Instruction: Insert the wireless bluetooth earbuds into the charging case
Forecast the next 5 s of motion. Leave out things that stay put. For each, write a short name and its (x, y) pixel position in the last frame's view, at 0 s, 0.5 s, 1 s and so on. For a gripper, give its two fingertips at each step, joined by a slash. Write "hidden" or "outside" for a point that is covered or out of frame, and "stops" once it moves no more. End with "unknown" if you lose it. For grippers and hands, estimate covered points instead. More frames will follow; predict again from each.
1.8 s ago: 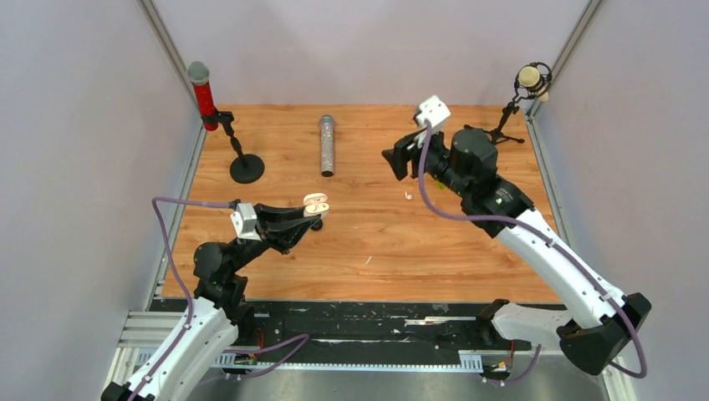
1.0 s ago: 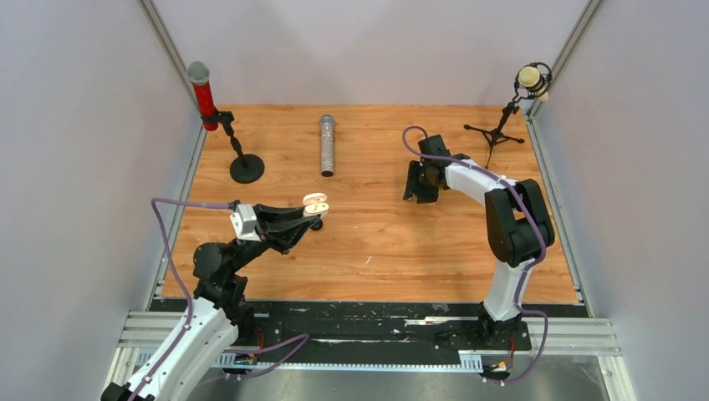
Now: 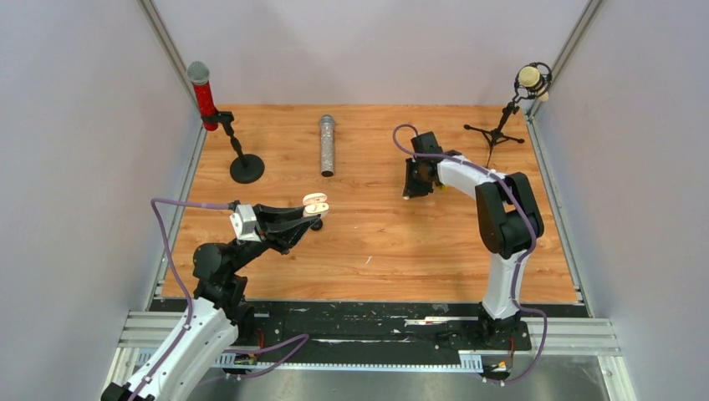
white earbud: (407, 197) (368, 256) (372, 260) (373, 261) (372, 263) (372, 260) (376, 258) (382, 258) (382, 258) hidden (372, 245)
robot's right gripper: (405, 195)/(409, 195) (368, 254)/(374, 247) (371, 238)/(383, 227) (370, 253)/(383, 243) (369, 262)/(379, 254) (372, 259)/(374, 258) (369, 226)/(370, 225) (374, 237)/(380, 232) (389, 265)/(393, 264) (383, 261)/(384, 261) (376, 238)/(377, 237)

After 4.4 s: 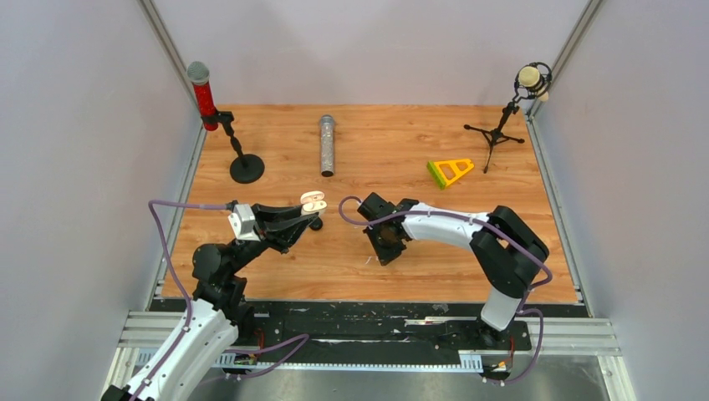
white earbud: hidden (372, 245) (372, 245) (371, 245) (371, 245) (370, 247) (369, 252) (369, 254) (369, 254) (369, 254) (362, 212)
robot's right gripper: (383, 263)/(385, 262) (376, 239)/(378, 238) (360, 241)/(362, 241) (360, 238)/(361, 237) (372, 237)/(373, 236) (364, 250)/(364, 250) (355, 247)/(365, 242) (365, 249)/(375, 247) (368, 251)/(375, 249) (367, 251)/(372, 250) (365, 223)/(370, 222)

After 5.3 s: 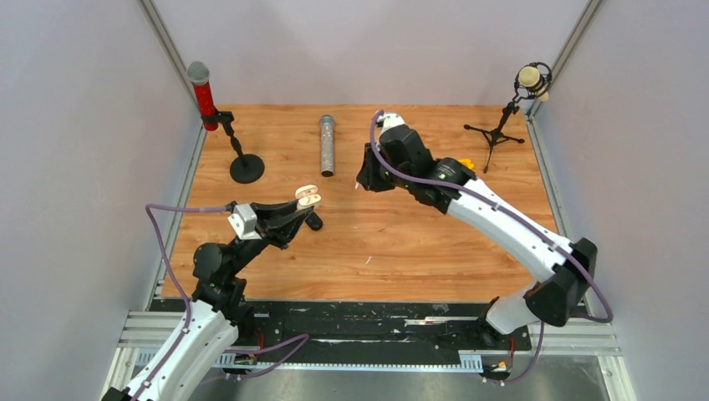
white charging case: (308, 196) (308, 197) (303, 192) (299, 187) (295, 183) (294, 181) hidden hidden hidden hidden hidden
white earbud: (357, 185) (342, 179) (324, 177) hidden hidden hidden hidden hidden hidden hidden hidden
robot's left gripper: (306, 200)/(311, 207) (308, 202)/(313, 209) (300, 193)/(306, 200) (297, 190)/(304, 197) (293, 185)/(300, 192) (292, 184)/(300, 190) (291, 182)/(298, 188) (291, 182)/(299, 188) (290, 181)/(298, 187) stops
robot's right gripper: (359, 179)/(364, 178) (352, 170)/(357, 169) (323, 176)/(328, 174) (313, 170)/(319, 169) (305, 170)/(311, 168) (307, 168)/(313, 166) (300, 169)/(306, 167) stops

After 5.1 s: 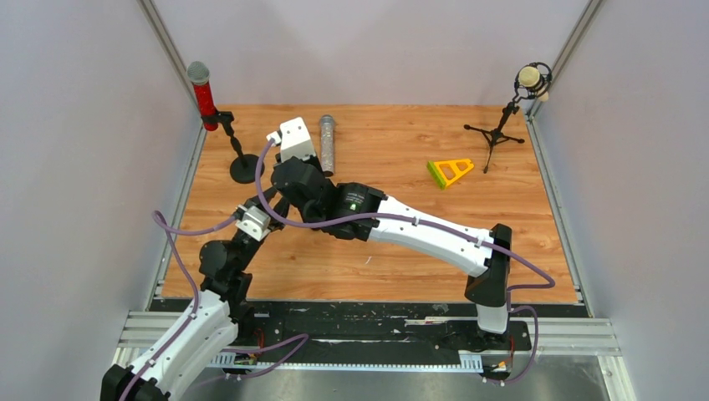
robot's right gripper: (297, 165)/(303, 163) (298, 163)/(304, 161) (299, 166)/(305, 164) (307, 161)/(313, 159) (356, 177)/(361, 175) (403, 242)/(407, 241) (392, 249)/(401, 245) (373, 234)/(383, 231) (396, 242)/(398, 243) (394, 249)/(396, 249) (385, 265)/(386, 265)

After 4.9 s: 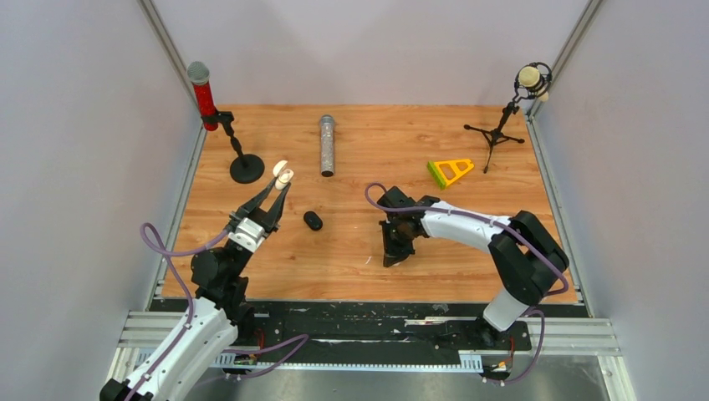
white earbud: (395, 263) (397, 261) (396, 261) (398, 261) (395, 261) (365, 261) (366, 269) (359, 273) (359, 273) (362, 272) (365, 277)
robot's right gripper: (385, 264)/(386, 264) (391, 260)/(406, 261) (392, 258)/(401, 259) (394, 263)/(404, 264) (395, 260)/(401, 260) (359, 257)/(362, 257) (363, 264)/(366, 266) (370, 260)/(376, 263) (341, 260)/(355, 254) (357, 272)/(373, 266) (359, 276)/(364, 274)

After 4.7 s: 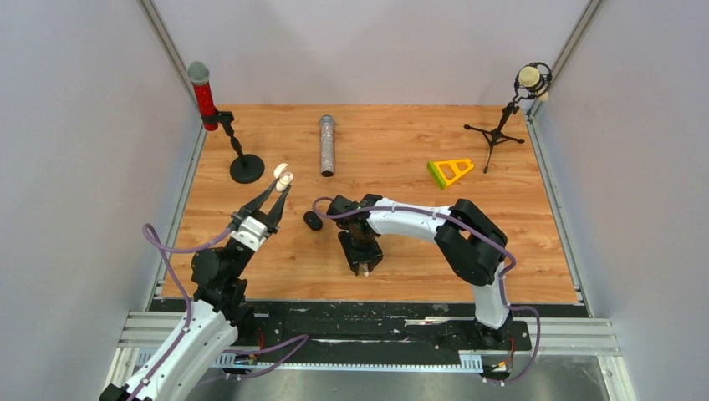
white charging case: (282, 176) (284, 176) (284, 176) (282, 175) (285, 179) (287, 183) (288, 183) (289, 184) (303, 192) (311, 197) (311, 198)
white earbud: (364, 271) (366, 282) (361, 278) (361, 278) hidden hidden (354, 276) (361, 270) (349, 194) (333, 203) hidden
robot's left gripper: (281, 179)/(289, 184) (281, 180)/(289, 185) (282, 180)/(290, 185) (281, 179)/(289, 184) (282, 183)/(290, 188) (285, 185)/(292, 191) (285, 186)/(293, 191) (287, 186)/(294, 192) (301, 195)/(307, 202) (309, 199)/(315, 207) (309, 200)/(315, 208)
robot's right gripper: (357, 273)/(369, 269) (361, 282)/(365, 281) (361, 270)/(368, 268) (371, 256)/(374, 255) (367, 286)/(372, 284) (358, 286)/(370, 281) (358, 277)/(363, 275) (363, 267)/(368, 265) (354, 190)/(360, 188) (338, 201)/(344, 198) (328, 191)/(334, 188)

